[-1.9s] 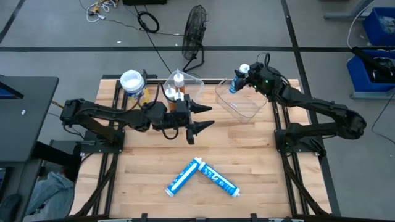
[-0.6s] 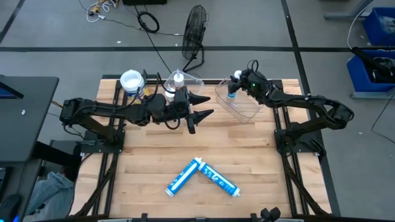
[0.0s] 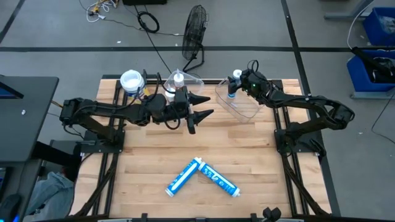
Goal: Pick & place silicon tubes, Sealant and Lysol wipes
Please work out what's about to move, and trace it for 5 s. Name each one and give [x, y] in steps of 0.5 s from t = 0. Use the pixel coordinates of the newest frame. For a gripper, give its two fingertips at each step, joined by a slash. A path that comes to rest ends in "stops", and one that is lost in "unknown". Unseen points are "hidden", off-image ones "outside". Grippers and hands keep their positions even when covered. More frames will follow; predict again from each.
blue silicone tube with white ends: [183, 177] [183, 177] [183, 177] [183, 177] [183, 177] [183, 177] [183, 177] [183, 177] [183, 177] [185, 175] [194, 163]
blue silicone tube with white ends: [219, 179] [219, 179] [219, 179] [219, 179] [219, 179] [219, 179] [219, 179] [219, 179] [219, 179] [223, 181] [233, 184]
robot's left gripper: [211, 99]/[214, 111] [210, 99]/[213, 110] [206, 116]/[208, 128] [186, 149]/[191, 157] [177, 171]/[184, 177] [174, 176]/[182, 181] [174, 176]/[183, 182] [173, 177]/[184, 187] [171, 181]/[180, 189] [175, 183]/[180, 189] [181, 170]/[187, 177]
robot's right gripper: [229, 77]/[240, 73] [237, 76]/[245, 71] [243, 112]/[246, 106] [240, 124]/[243, 116] [231, 135]/[236, 126] [225, 140]/[231, 131] [225, 140]/[231, 131] [225, 140]/[230, 130] [225, 139]/[230, 130] stops

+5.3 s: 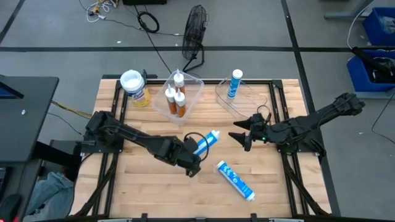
blue silicone tube with white ends: [199, 149] [213, 124] [225, 117] [229, 117] [231, 116] [232, 114] [232, 114] [232, 115] [232, 114] [235, 112] [247, 101]
blue silicone tube with white ends: [236, 181] [240, 176] [245, 171] [250, 166] [255, 161] [260, 156] [265, 151] [268, 148] stops
robot's left gripper: [188, 153]/[193, 161] [202, 127]/[208, 136] [214, 120]/[220, 130] [219, 119]/[225, 130] [220, 117]/[226, 127] [222, 115]/[227, 125] [222, 114]/[228, 125] [221, 111]/[229, 126] [220, 109]/[229, 125] stops
robot's right gripper: [229, 133]/[233, 124] [239, 122]/[241, 111] [246, 125]/[244, 108] [247, 118]/[243, 101] [238, 116]/[232, 99] [237, 112]/[231, 98] [237, 108]/[233, 98] [237, 109]/[232, 99] [236, 107]/[232, 98] [236, 105]/[234, 96] [245, 93]/[247, 84]

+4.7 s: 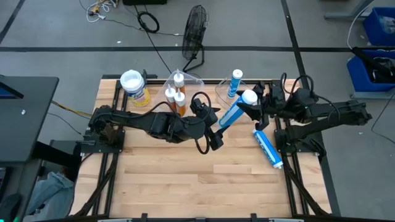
blue silicone tube with white ends: [236, 110] [254, 95] [257, 93] [260, 91] [255, 91] [251, 91] [245, 94] [239, 96] [237, 97] stops
robot's left gripper: [220, 109]/[229, 124] [219, 107]/[229, 122] [219, 105]/[229, 120] [219, 104]/[228, 119] stops
robot's right gripper: [237, 102]/[236, 93] [253, 86]/[257, 78] [258, 82]/[263, 76] [257, 80]/[263, 75] [253, 80]/[259, 76] [246, 80]/[253, 77] [238, 82]/[245, 78] [232, 86]/[239, 82] [231, 86]/[237, 83] [229, 88]/[236, 84] [226, 92]/[235, 86]

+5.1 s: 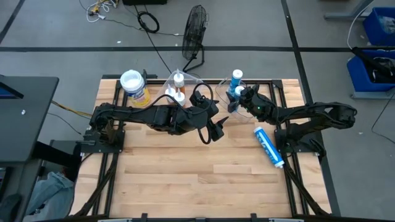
blue silicone tube with white ends: [269, 147] [269, 147] [269, 147] [269, 147] [269, 147] [269, 147] [269, 147] [267, 149] [265, 150] [262, 155] [257, 138]
robot's left gripper: [219, 101]/[228, 116] [219, 102]/[228, 117] [220, 102]/[228, 118] [220, 102]/[228, 118] [220, 103]/[229, 117] [220, 103]/[229, 117] [219, 103]/[229, 117] [220, 105]/[229, 120] [220, 107]/[229, 123] [220, 108]/[228, 123] [221, 111]/[229, 127]
robot's right gripper: [226, 92]/[235, 86] [230, 89]/[239, 83] [249, 86]/[258, 79] [266, 116]/[272, 111] [254, 133]/[261, 129] [255, 145]/[262, 138] [255, 144]/[263, 136] [257, 143]/[266, 137] [254, 146]/[261, 139] [252, 151]/[258, 145] [247, 136]/[251, 130]

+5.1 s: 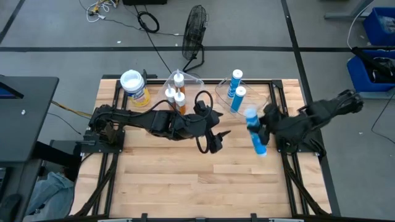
blue silicone tube with white ends: [256, 133] [254, 119] [247, 118] [242, 121] [242, 120] [242, 121] [239, 121] [238, 121] [238, 122] [233, 125] [234, 128]
robot's left gripper: [222, 114]/[230, 130] [232, 123]/[238, 139] [237, 115]/[242, 130] [241, 115]/[244, 130] [241, 115]/[244, 131] [242, 117]/[244, 132] [242, 119]/[243, 132] [242, 120]/[243, 132] [243, 120]/[243, 132] [240, 113]/[239, 124] [242, 121]/[237, 123]
robot's right gripper: [247, 128]/[251, 123] [249, 107]/[250, 98] [245, 118]/[244, 107] [240, 119]/[239, 108] [240, 119]/[239, 107] [240, 121]/[239, 109] [236, 120]/[235, 108] [236, 122]/[234, 109] [249, 121]/[243, 101] [273, 109]/[264, 102] [257, 109]/[250, 101]

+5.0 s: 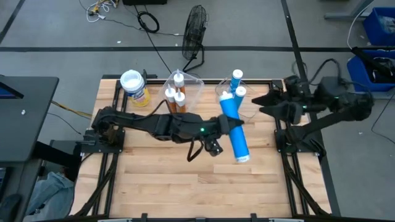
blue silicone tube with white ends: [234, 128] [235, 135] [235, 136] [235, 136] [235, 137] [235, 137] [235, 136] [235, 135] [235, 133] stops
robot's left gripper: [242, 121]/[237, 123] [244, 131]/[239, 132] [243, 129]/[239, 131] [243, 130]/[238, 131] [244, 129]/[238, 131] [244, 127]/[238, 130] [244, 125]/[238, 128] [244, 124]/[238, 127] [244, 123]/[239, 126] [243, 120]/[239, 124] [243, 120]/[238, 123]
robot's right gripper: [257, 109]/[250, 101] [233, 108]/[227, 104] [224, 110]/[217, 108] [223, 111]/[219, 110] [224, 112]/[219, 111] [226, 113]/[221, 112] [231, 113]/[226, 111] [221, 112]/[217, 111] [220, 112]/[215, 110] [224, 115]/[216, 114] [224, 117]/[218, 116]

